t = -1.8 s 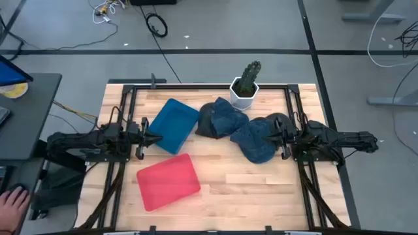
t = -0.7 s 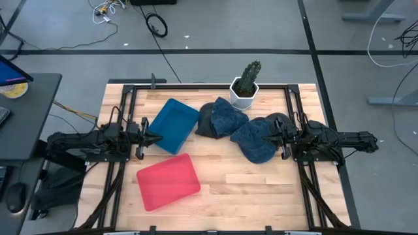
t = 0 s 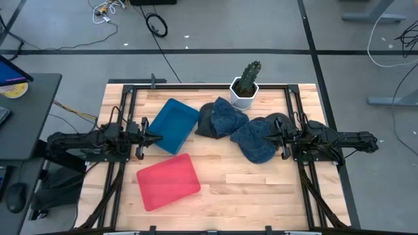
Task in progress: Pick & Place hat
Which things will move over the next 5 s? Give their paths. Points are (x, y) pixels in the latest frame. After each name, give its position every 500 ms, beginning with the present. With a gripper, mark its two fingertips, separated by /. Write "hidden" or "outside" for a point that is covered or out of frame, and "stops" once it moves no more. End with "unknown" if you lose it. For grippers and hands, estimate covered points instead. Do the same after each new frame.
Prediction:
robot's left gripper: (163, 138)/(163, 138) (163, 138)/(163, 138) (163, 138)/(163, 138) (163, 138)/(163, 138) (163, 138)/(163, 138) (163, 137)/(163, 138) (160, 127)/(160, 128) (148, 106)/(148, 106) (151, 88)/(151, 89) (156, 89)/(156, 90) (159, 95)/(159, 95)
robot's right gripper: (262, 138)/(261, 137) (262, 138)/(261, 137) (262, 138)/(261, 137) (262, 138)/(261, 137) (262, 138)/(261, 137) (262, 138)/(261, 137) (265, 127)/(265, 127) (276, 105)/(277, 104) (291, 83)/(291, 82) (284, 89)/(284, 88) (274, 107)/(276, 101)

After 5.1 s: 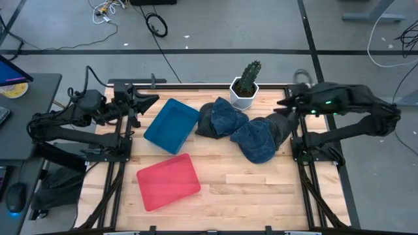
blue denim cap: (255, 140) (255, 140) (255, 141) (255, 141) (255, 142) (257, 140) (254, 129) (241, 114) (229, 113) (221, 118) (219, 121)
robot's left gripper: (160, 96)/(160, 97) (162, 99)/(163, 104) (162, 98)/(165, 106) (162, 98)/(165, 107) (161, 97)/(165, 106) (161, 96)/(164, 104) (161, 96)/(164, 104) (163, 99)/(165, 103) (178, 106)/(179, 103) (198, 115)/(201, 113) (213, 119)/(214, 118)
robot's right gripper: (273, 111)/(276, 104) (266, 118)/(275, 110) (264, 120)/(274, 112) (259, 134)/(270, 125) (257, 138)/(266, 131) (264, 133)/(264, 132) (259, 120)/(259, 119) (247, 102)/(247, 101) (231, 102)/(232, 101) (222, 110)/(222, 109) (219, 113)/(219, 112)

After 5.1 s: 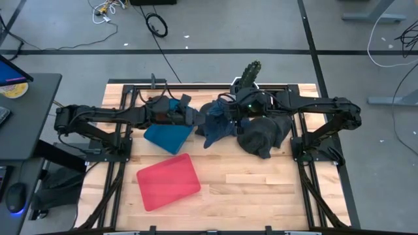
blue denim cap: (218, 122) (218, 122) (205, 115) (183, 107) (174, 110) (179, 134) (181, 157) (183, 174) (176, 180) (172, 177) (170, 177)
robot's left gripper: (213, 119)/(214, 118) (213, 119)/(213, 119) (207, 109)/(207, 109) (182, 89)/(182, 89) (177, 98)/(177, 98) (180, 125)/(180, 126) (179, 151)/(179, 152) (186, 170)/(186, 170) (177, 175)/(177, 175) (171, 175)/(171, 175) (170, 183)/(170, 183)
robot's right gripper: (219, 113)/(219, 112) (219, 113)/(219, 111) (224, 115)/(225, 109) (236, 112)/(238, 103) (237, 112)/(239, 103) (237, 112)/(239, 104) (238, 112)/(240, 104) (243, 116)/(245, 109) (243, 118)/(245, 110) (239, 115)/(242, 109) (237, 114)/(241, 108)

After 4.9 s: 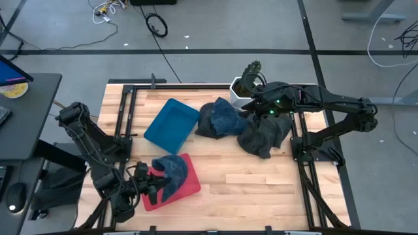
blue denim cap: (170, 176) (169, 185) (173, 181) (174, 183) (172, 185) (170, 187) stops
robot's left gripper: (171, 180)/(171, 180) (168, 188)/(168, 188) (176, 179)/(176, 179) (178, 185)/(178, 185) (171, 190)/(171, 190) (169, 192)/(169, 193) (168, 189)/(168, 189) (164, 190)/(164, 190) (162, 194)/(165, 194) (158, 190)/(162, 190) (167, 167)/(170, 166)

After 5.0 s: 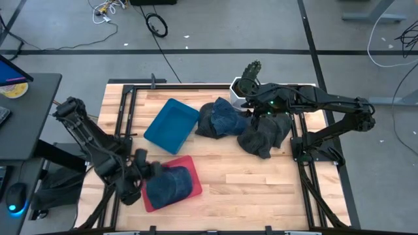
robot's left gripper: (167, 167)/(170, 166) (187, 136)/(191, 135) (205, 116)/(207, 116) (207, 118)/(208, 119) (206, 128)/(207, 130) (201, 125)/(202, 128) (201, 124)/(202, 126) (201, 122)/(202, 125) (201, 122)/(202, 125) (200, 117)/(201, 118) (199, 114)/(201, 112)
robot's right gripper: (238, 114)/(241, 107) (245, 118)/(249, 112) (253, 119)/(255, 117) (245, 123)/(247, 115) (235, 121)/(238, 109) (234, 121)/(236, 110) (231, 123)/(232, 113) (231, 119)/(232, 118) (232, 115)/(232, 115) (235, 112)/(235, 112) (232, 124)/(232, 124)

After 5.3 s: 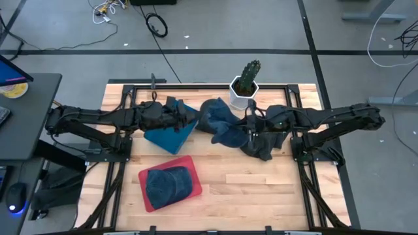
blue denim cap: (228, 126) (226, 127) (225, 129) (225, 128) (222, 127) (209, 129) (199, 157) (178, 173) (173, 179) (175, 184) (177, 185)
robot's left gripper: (201, 116)/(202, 113) (207, 122)/(209, 117) (212, 126)/(214, 119) (214, 122)/(214, 121) (215, 117)/(215, 117) (212, 120)/(212, 120) (204, 150)/(204, 150) (178, 166)/(178, 166) (174, 172)/(174, 173) (178, 179)/(179, 179) (187, 184)/(187, 184)
robot's right gripper: (229, 125)/(229, 125) (227, 127)/(227, 127) (226, 129)/(226, 129) (227, 131)/(227, 130) (230, 131)/(230, 127) (247, 125)/(248, 113) (250, 130)/(251, 120) (248, 134)/(248, 126) (243, 140)/(244, 131) stops

